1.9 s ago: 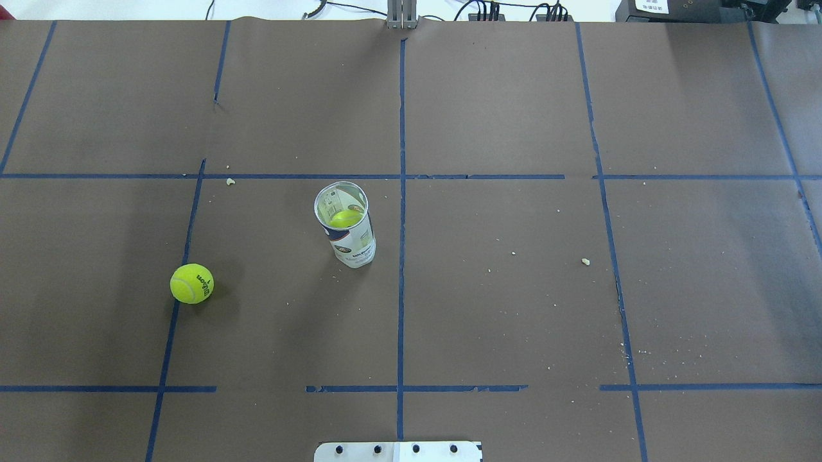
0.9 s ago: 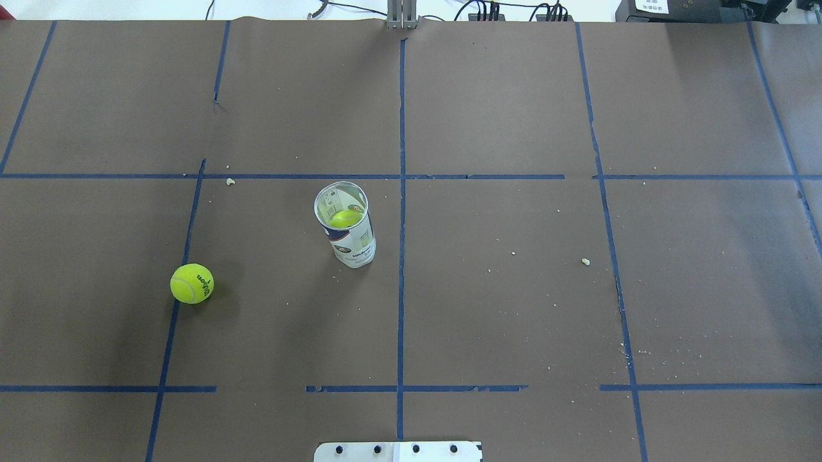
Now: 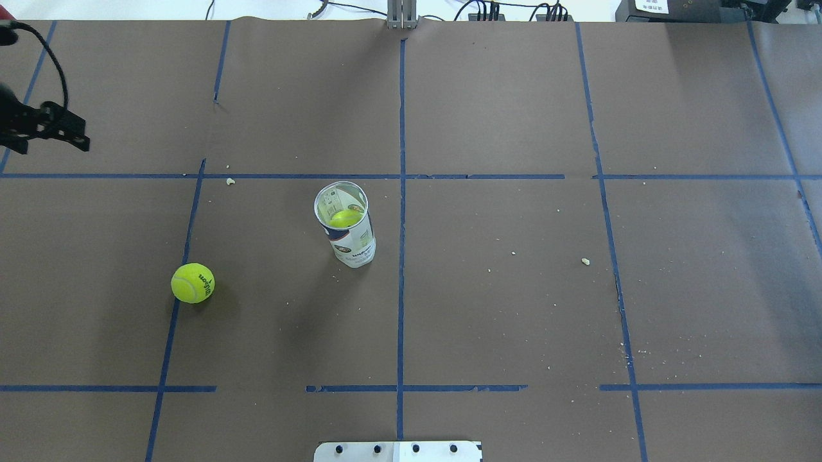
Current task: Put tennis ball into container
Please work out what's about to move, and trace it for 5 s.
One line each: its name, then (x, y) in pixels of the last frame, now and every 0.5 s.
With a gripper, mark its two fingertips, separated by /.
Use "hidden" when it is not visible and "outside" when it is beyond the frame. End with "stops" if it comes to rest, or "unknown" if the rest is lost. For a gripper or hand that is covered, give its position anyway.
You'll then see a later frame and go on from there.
yellow tennis ball: (191, 284) (191, 284) (191, 284) (191, 284) (191, 284) (191, 284) (191, 282) (177, 251) (163, 220) (173, 195) (227, 182)
robot's left gripper: (35, 153)/(93, 151) (111, 200)/(165, 198) (148, 232)/(197, 228) (162, 254)/(210, 250) (163, 269)/(211, 265) (162, 279)/(210, 276) (165, 284)/(212, 281) (176, 282)/(208, 281) (142, 249)/(180, 247) (143, 195)/(189, 193) (225, 169)/(270, 165)

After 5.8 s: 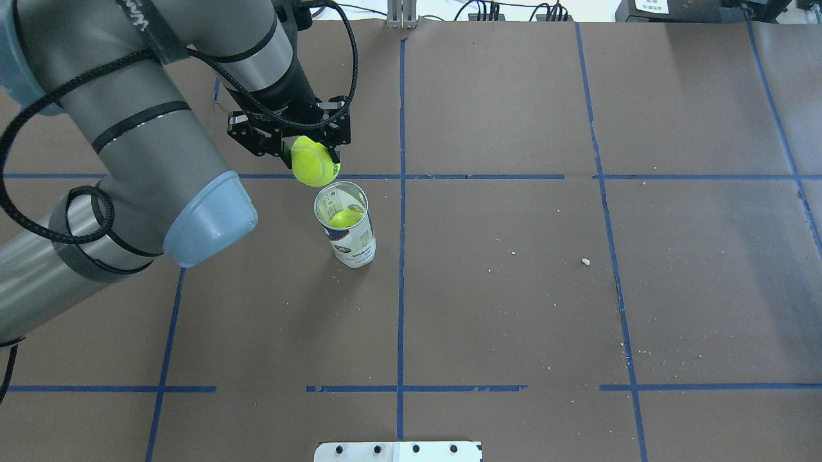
yellow tennis ball: (315, 160) (326, 179) (335, 197) (342, 213) stops
robot's left gripper: (291, 162)/(331, 157) (310, 188)/(348, 184) (317, 200)/(356, 196) (303, 199)/(364, 191) (289, 197)/(353, 189) (206, 171)/(267, 168) (80, 176)/(134, 186) (1, 203)/(48, 220) outside outside outside

